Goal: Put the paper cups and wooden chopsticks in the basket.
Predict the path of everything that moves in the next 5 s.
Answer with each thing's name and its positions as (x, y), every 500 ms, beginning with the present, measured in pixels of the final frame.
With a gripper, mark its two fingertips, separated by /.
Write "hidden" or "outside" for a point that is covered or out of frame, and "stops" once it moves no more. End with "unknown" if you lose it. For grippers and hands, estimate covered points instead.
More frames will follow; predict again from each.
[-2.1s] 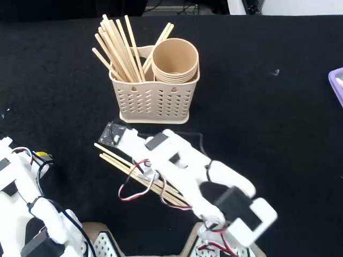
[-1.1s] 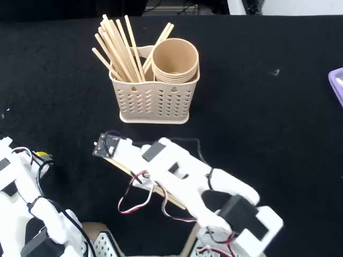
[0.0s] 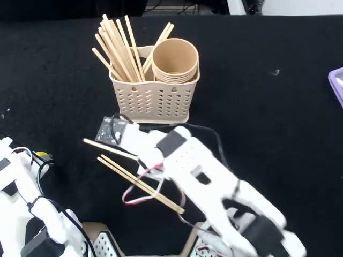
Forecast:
wooden chopstick: (136, 158) (149, 126) (143, 68) (124, 31) (113, 26) (123, 41) (132, 52) stops
right gripper: (145, 163)/(147, 160) (152, 132)/(156, 127) (142, 74)/(149, 68) (115, 25)/(123, 19) (103, 16)/(111, 12) (117, 39)/(126, 34) (119, 39)/(137, 31) (124, 92)/(140, 82) (129, 159)/(142, 147) (131, 185)/(140, 171) (135, 187)/(140, 178)

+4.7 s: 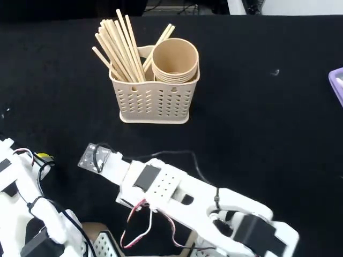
wooden chopstick: hidden hidden (146, 162) (140, 139) (131, 101) (121, 63) (123, 67) stops
wooden chopstick: hidden hidden (145, 164) (139, 142) (130, 106) (120, 69) (118, 72) stops
left gripper: (48, 161)/(51, 163) (48, 161)/(51, 163) (48, 161)/(51, 163) (48, 161)/(51, 163) (48, 161)/(51, 163) (48, 161)/(51, 163) (48, 161)/(51, 163) (43, 152)/(47, 153) (70, 165)/(73, 167) (82, 175)/(86, 176) (89, 181)/(93, 182)
right gripper: (131, 190)/(140, 175) (137, 185)/(140, 180) (143, 171)/(146, 166) (138, 141)/(144, 134) (126, 101)/(137, 92) (115, 60)/(130, 49) (119, 35)/(143, 22) (223, 75)/(229, 72) (223, 130)/(228, 129) (221, 158)/(225, 157) (220, 175)/(223, 175)

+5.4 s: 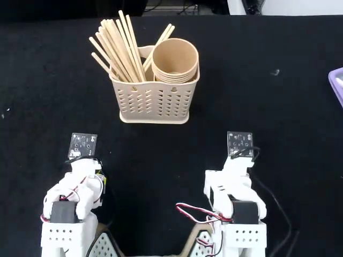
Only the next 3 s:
left gripper: (89, 181)/(93, 182) (85, 180)/(89, 181) (82, 180)/(86, 180) stops

